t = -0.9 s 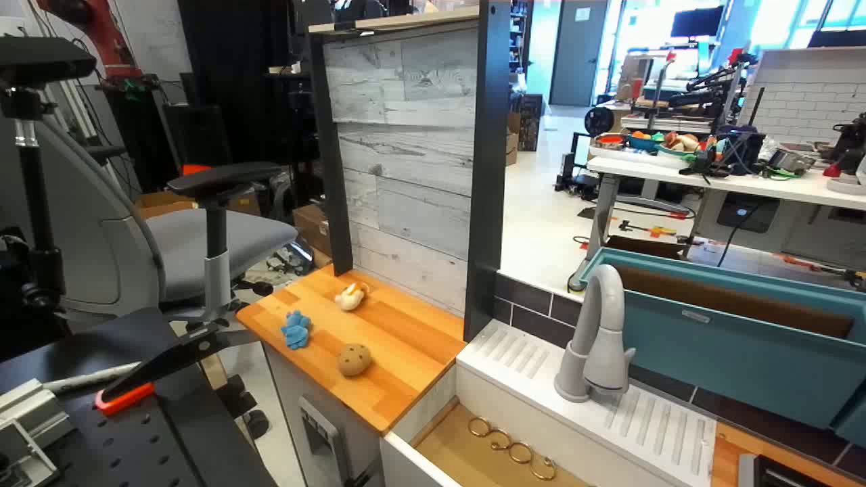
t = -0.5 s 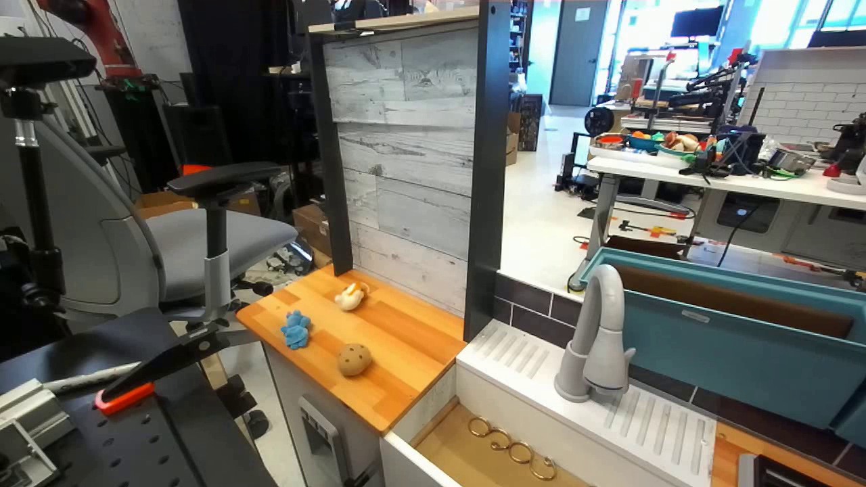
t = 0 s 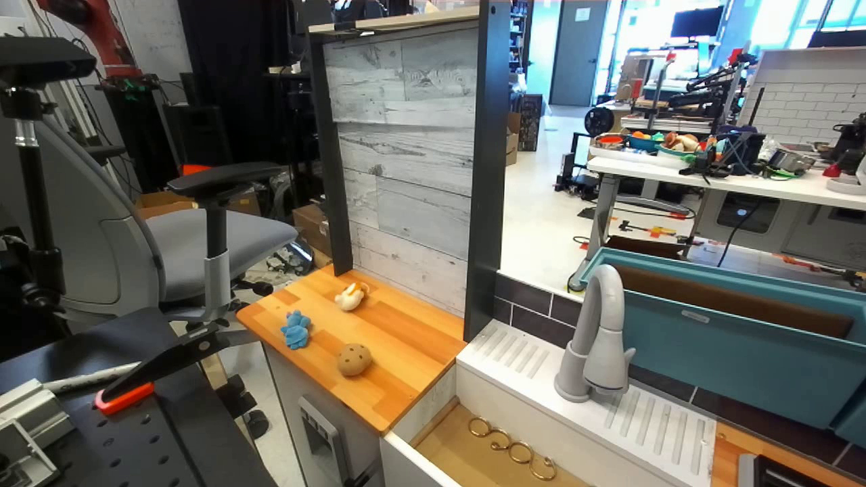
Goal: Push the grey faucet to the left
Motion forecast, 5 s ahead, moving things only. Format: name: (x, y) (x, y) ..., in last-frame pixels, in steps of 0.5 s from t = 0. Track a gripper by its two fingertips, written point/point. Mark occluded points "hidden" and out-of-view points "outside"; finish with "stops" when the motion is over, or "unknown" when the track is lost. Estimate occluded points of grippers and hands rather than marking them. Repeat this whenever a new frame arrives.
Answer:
gripper: outside outside outside (631, 115)/(457, 118) (657, 271)/(539, 227) (657, 344)/(559, 295) (641, 389)/(551, 345) (644, 398)/(552, 366) (614, 392)/(527, 375) (556, 383)/(473, 383) (408, 380)/(331, 377)

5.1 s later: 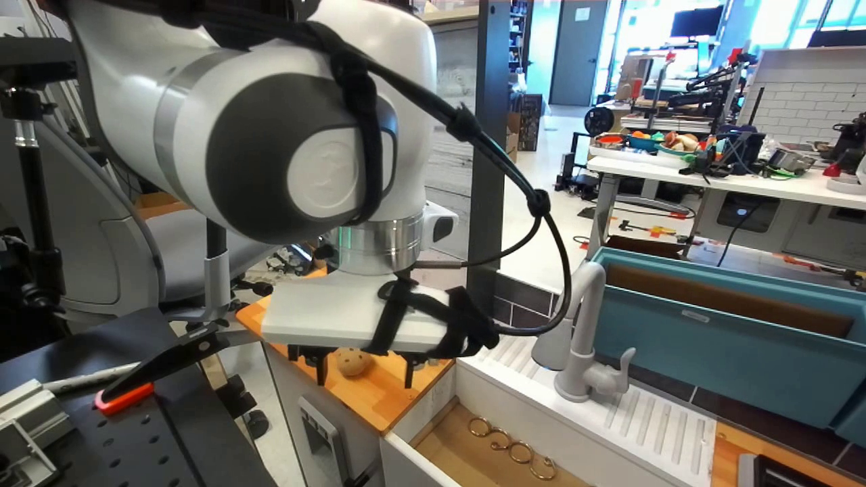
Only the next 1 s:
gripper: (401, 381)/(323, 378) (388, 385)/(308, 369) (413, 361)/(337, 324)

